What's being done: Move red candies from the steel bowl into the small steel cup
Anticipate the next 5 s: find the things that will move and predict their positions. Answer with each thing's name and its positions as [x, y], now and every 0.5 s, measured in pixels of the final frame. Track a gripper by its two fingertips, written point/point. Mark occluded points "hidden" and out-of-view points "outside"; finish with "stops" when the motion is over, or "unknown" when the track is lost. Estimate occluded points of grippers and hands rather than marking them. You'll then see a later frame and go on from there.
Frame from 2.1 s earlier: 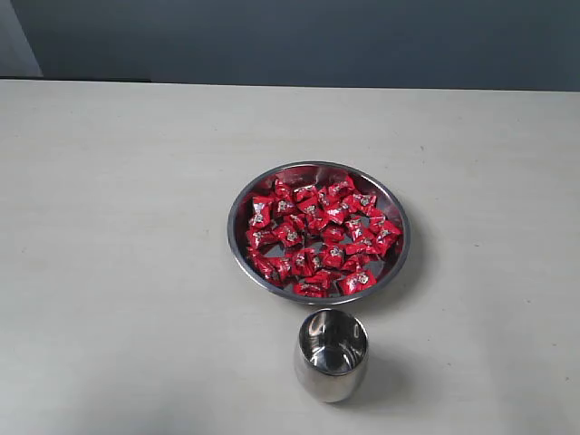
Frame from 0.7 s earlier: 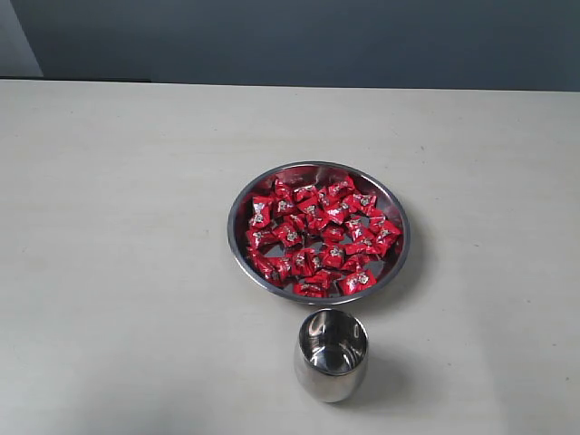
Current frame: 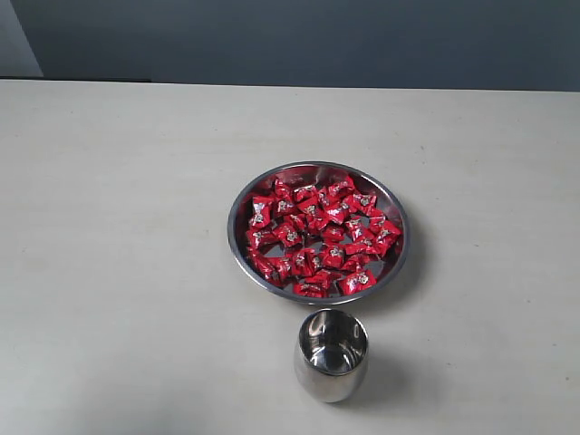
robot's right gripper: outside [413, 90]/[441, 82] [376, 142]/[399, 134] [342, 201]/[362, 189] [323, 233]/[348, 218] [315, 232]/[339, 219] [314, 231]/[339, 218] [305, 237]/[329, 222] [309, 235]/[332, 219] [309, 235]/[332, 219] [313, 235]/[337, 218]

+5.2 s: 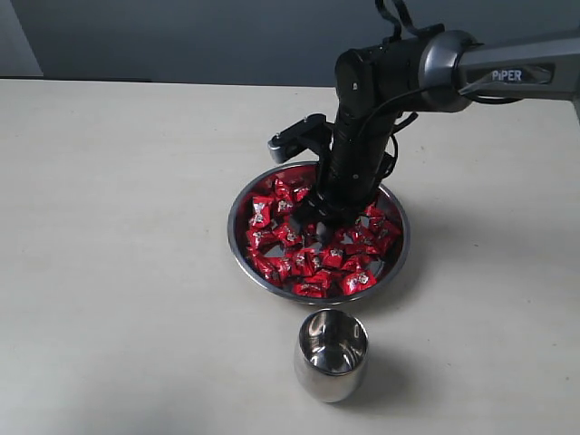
red wrapped candy: [334, 234] hidden hidden hidden [325, 227] [332, 213] [345, 264] hidden [334, 355] stops
red wrapped candy: [356, 262] [356, 262] [356, 262] [363, 263] [369, 264] [369, 264] [369, 264] hidden hidden [369, 264] [369, 264]
robot's right gripper: [315, 243]/[338, 227] [316, 244]/[339, 228] [317, 246]/[341, 230] [324, 245]/[337, 236] [329, 238]/[332, 236] [326, 195]/[329, 193] [343, 281]/[346, 278] [321, 329]/[324, 325] [318, 340]/[337, 320] [314, 257]/[333, 240] [346, 244]/[364, 234]

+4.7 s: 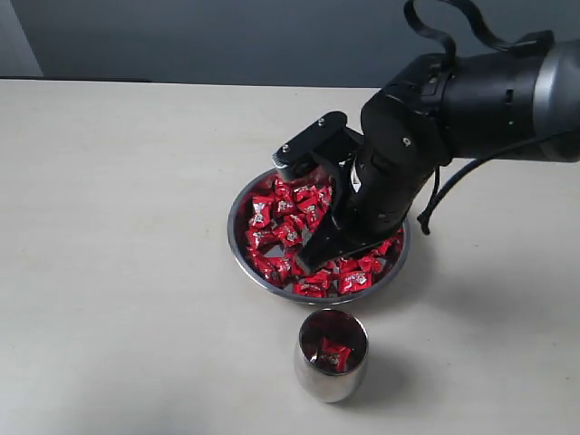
red wrapped candy: [354, 282] [354, 282] [354, 282] [353, 282] [353, 283] [352, 282] [350, 281] [348, 280] [346, 303] [343, 331] [338, 350]
robot's right gripper: [336, 256]/[354, 241] [333, 249]/[351, 240] [338, 269]/[355, 259] [345, 264]/[345, 263] [339, 270]/[360, 256] [340, 283]/[360, 270] [340, 297]/[360, 284] [342, 291]/[354, 284] [329, 250]/[342, 243] [317, 260]/[331, 249] [325, 351]/[339, 338]

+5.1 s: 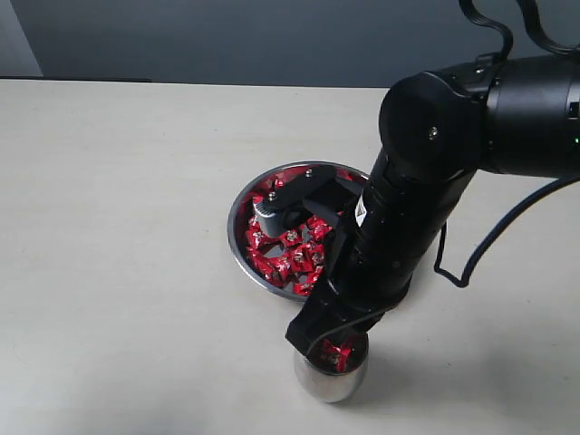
red wrapped candy: hidden hidden hidden [363, 246] [363, 246] [361, 249] [356, 255] [345, 226] hidden hidden [335, 345]
robot's right gripper: [321, 345]/[334, 332] [316, 342]/[333, 326] [312, 345]/[337, 321] [327, 234]/[354, 217] [347, 243]/[366, 231] [358, 257]/[380, 242] [356, 265]/[370, 257] [341, 230]/[355, 222] [321, 235]/[337, 226] [334, 325]/[350, 311] [324, 344]/[342, 327]

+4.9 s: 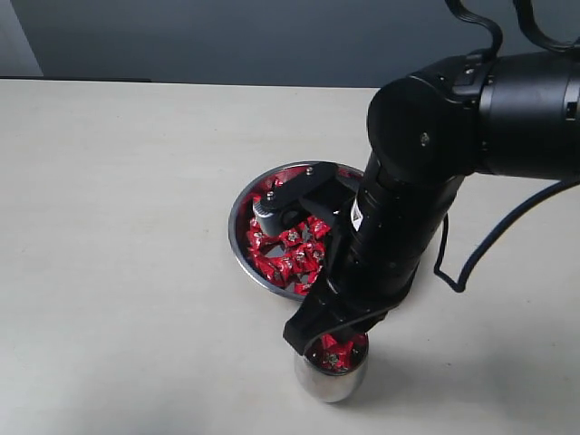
round steel bowl: [320, 232] [320, 232] [320, 232] [320, 232] [324, 232] [333, 231] stops
red wrapped candy: [334, 343] [338, 354] stops
red wrapped candy: hidden hidden [383, 233] [383, 233] [381, 236] [372, 235] [351, 206] hidden hidden hidden [322, 353]
robot's right gripper: [325, 344]/[341, 329] [320, 345]/[348, 318] [339, 225]/[370, 209] [350, 225]/[376, 211] [374, 252]/[398, 236] [377, 246]/[390, 237] [333, 223]/[349, 215] [316, 307]/[333, 292] [302, 341]/[319, 325] [303, 352]/[319, 335] [310, 352]/[326, 334]

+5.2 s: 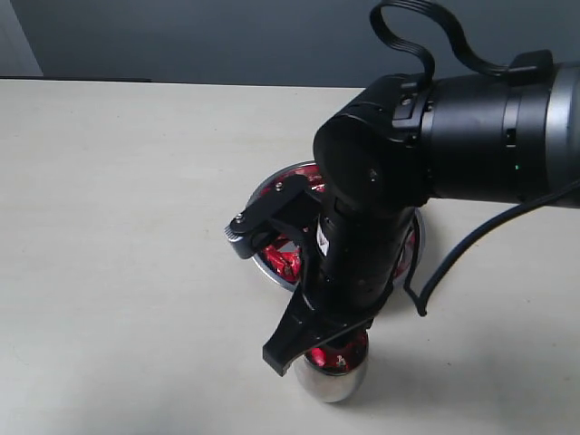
red wrapped candy: [322, 353] [339, 361] stops
red wrapped candy: hidden hidden [385, 272] [388, 270] [392, 267] [395, 264] [392, 266] [370, 234] [362, 262] [350, 298] [338, 334]
robot's right gripper: [311, 357]/[335, 331] [321, 305]/[345, 278] [354, 247]/[379, 232] [360, 288]/[385, 273] [368, 281]/[397, 263] [377, 282]/[405, 262] [382, 275]/[395, 266] [368, 237]/[382, 229] [353, 264]/[369, 254] [314, 325]/[331, 310] [321, 339]/[338, 323]

